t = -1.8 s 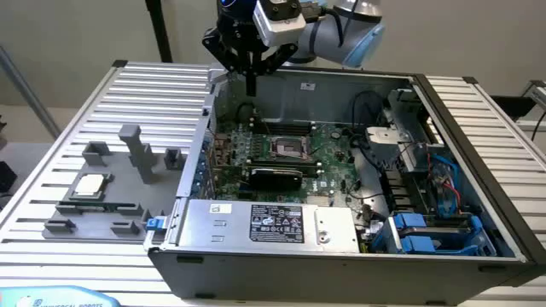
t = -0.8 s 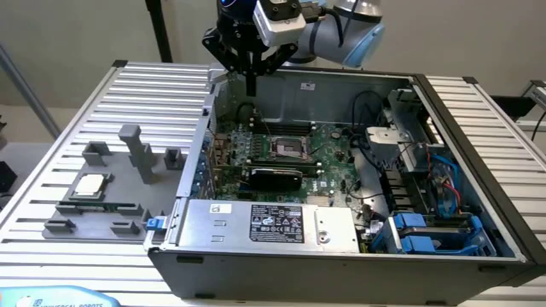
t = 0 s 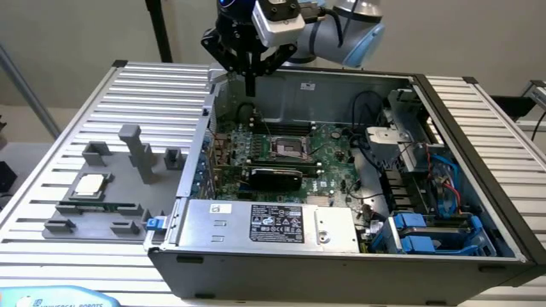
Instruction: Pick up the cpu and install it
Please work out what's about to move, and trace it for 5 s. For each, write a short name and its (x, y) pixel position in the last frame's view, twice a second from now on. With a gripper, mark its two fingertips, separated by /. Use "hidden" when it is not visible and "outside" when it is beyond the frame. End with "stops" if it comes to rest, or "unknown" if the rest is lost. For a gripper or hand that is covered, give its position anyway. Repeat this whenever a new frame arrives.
gripper: (252, 95)/(252, 95) (240, 96)/(239, 96) (225, 97)/(225, 97) (210, 97)/(210, 97) (195, 97)/(195, 97) (180, 97)/(180, 97) (165, 98)/(165, 98) (151, 99)/(150, 99) (136, 100)/(136, 100) (122, 102)/(121, 102) (108, 104)/(107, 104)

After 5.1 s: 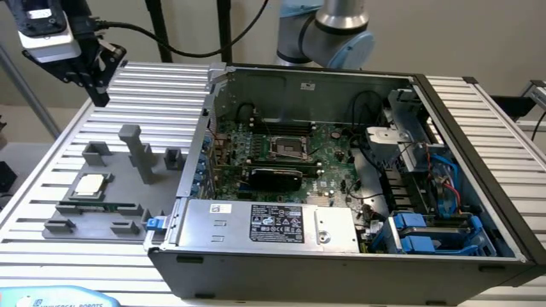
gripper: (105, 104)/(104, 104) (91, 107)/(91, 107) (78, 110)/(78, 110) (66, 114)/(65, 114) (55, 118)/(54, 118) (53, 122)/(52, 122) (52, 123)/(51, 123) (52, 123)/(51, 123) (52, 123)/(51, 123) (53, 123)/(50, 123) (60, 124)/(44, 122)

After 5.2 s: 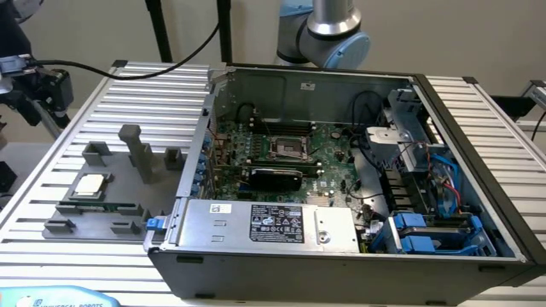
gripper: (62, 125)/(42, 123) (71, 130)/(37, 128) (77, 135)/(40, 132) (83, 140)/(47, 138) (87, 145)/(51, 143) (89, 150)/(53, 148) (90, 155)/(55, 152) (92, 160)/(57, 157) (93, 164)/(59, 161) (95, 167)/(61, 165) (98, 170)/(64, 168)

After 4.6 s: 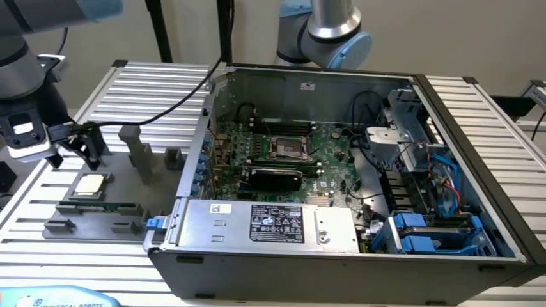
gripper: (96, 168)/(62, 166) (98, 171)/(64, 169) (100, 174)/(66, 172) (101, 177)/(68, 175) (103, 179)/(70, 178) (105, 181)/(73, 180) (107, 183)/(75, 182) stops

